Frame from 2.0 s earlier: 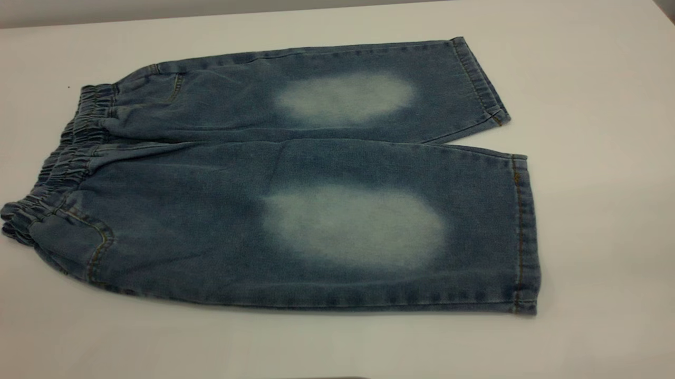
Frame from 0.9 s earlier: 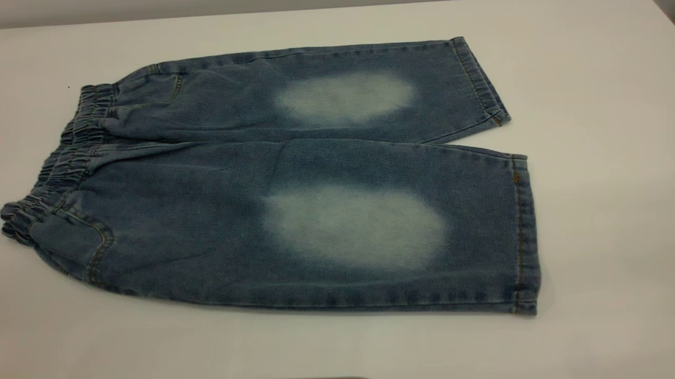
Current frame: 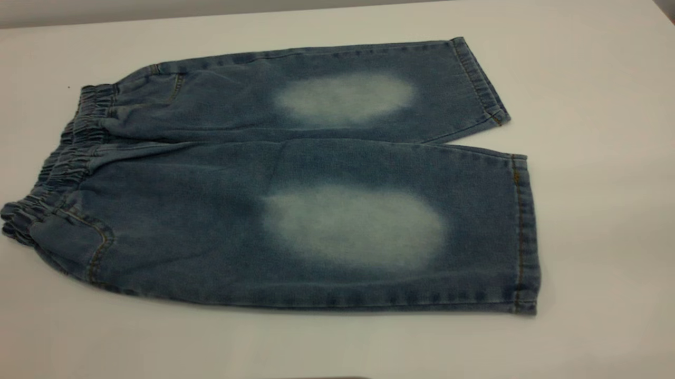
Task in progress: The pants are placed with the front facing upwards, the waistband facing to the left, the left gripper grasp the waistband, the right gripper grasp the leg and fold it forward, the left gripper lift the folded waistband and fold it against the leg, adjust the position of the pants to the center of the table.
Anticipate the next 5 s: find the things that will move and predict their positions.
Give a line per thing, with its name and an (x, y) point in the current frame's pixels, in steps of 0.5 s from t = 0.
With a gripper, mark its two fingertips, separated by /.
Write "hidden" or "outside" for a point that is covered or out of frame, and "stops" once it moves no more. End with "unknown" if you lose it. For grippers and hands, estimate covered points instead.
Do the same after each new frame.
blue denim pants: (290, 179) (290, 179) (290, 179) (290, 179) (289, 181) (289, 182) (289, 183) (289, 184) (294, 184) (308, 183) (321, 168)
robot's left gripper: outside outside outside outside/(8, 177) outside/(44, 204) (23, 224)/(44, 218) (17, 184)/(25, 182) (29, 160)/(36, 158) (87, 149)/(93, 148) (113, 147)/(120, 145) (118, 157)/(124, 155)
robot's right gripper: outside outside (636, 112)/outside (609, 85)/(649, 102) (608, 83)/(648, 100) (601, 95)/(641, 114) (542, 236)/(580, 261) (500, 303)/(535, 332) (476, 316)/(510, 344) (490, 305)/(504, 315) (552, 224)/(554, 225)

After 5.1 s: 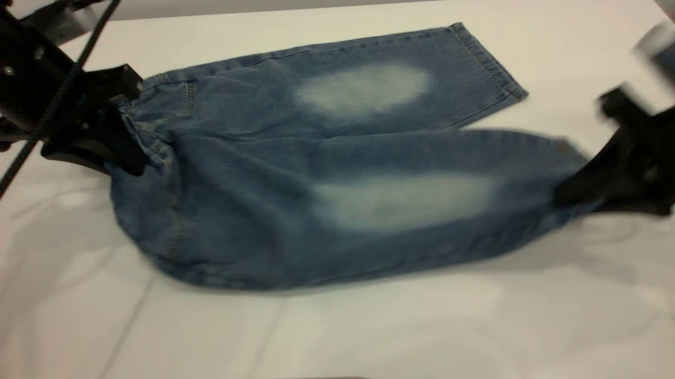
blue denim pants: (323, 165) (342, 140) (325, 99) (311, 81) (308, 88) (306, 89) (304, 87) (302, 84) (301, 82) stops
robot's left gripper: (123, 159)/(129, 157) (151, 135)/(158, 133) (129, 59)/(135, 55) (112, 26)/(117, 20) (113, 73)/(116, 66) (114, 103)/(116, 96) (124, 59)/(128, 52) (106, 53)/(114, 35) (63, 57)/(80, 20) (71, 58)/(97, 28) outside/(34, 70)
robot's right gripper: (570, 202)/(572, 204) (553, 43)/(554, 45) outside outside outside outside outside outside outside outside/(456, 1) outside

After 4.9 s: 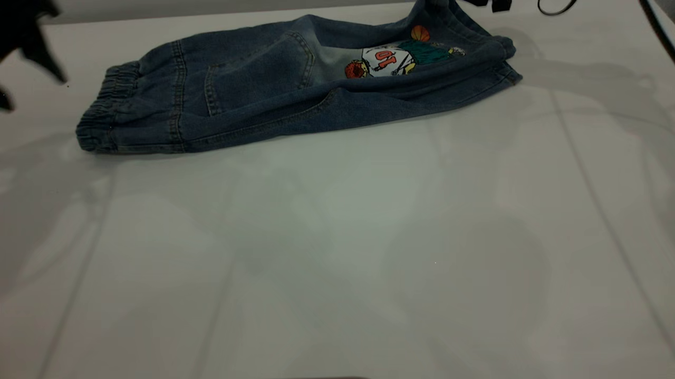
blue denim pants: (297, 80) (297, 80) (297, 80) (297, 80) (297, 80) (297, 80) (298, 79) (298, 80) (288, 85) (277, 90) (283, 96)
robot's left gripper: (11, 76)/(50, 54) outside/(31, 95) (42, 100)/(70, 71) (54, 128)/(88, 92) (68, 157)/(99, 120) (93, 148)/(118, 110) (95, 146)/(108, 127) (97, 112)/(102, 106) (66, 22)/(71, 16) outside outside
robot's right gripper: outside outside outside outside outside outside outside outside/(384, 10) (284, 41)/(314, 65) (252, 67)/(283, 88) outside

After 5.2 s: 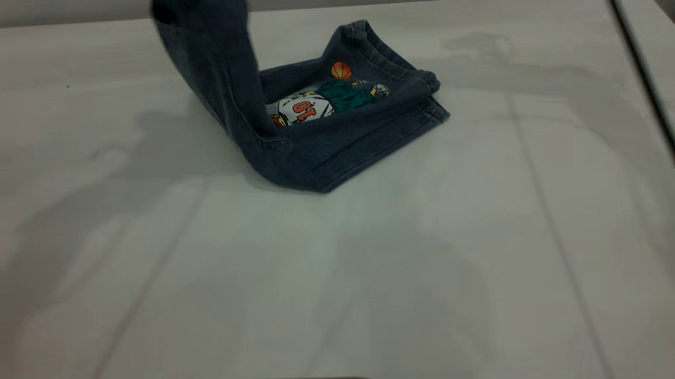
blue denim pants: (290, 98) (306, 101) (317, 104) (325, 105) (325, 105) (329, 107) (329, 111) (316, 113) (308, 114) stops
robot's left gripper: outside outside (336, 8)/outside outside outside stops
robot's right gripper: outside outside outside outside (348, 26)/(384, 12) (384, 134)/(417, 120) (348, 152)/(386, 155) (292, 126)/(330, 141) outside outside outside

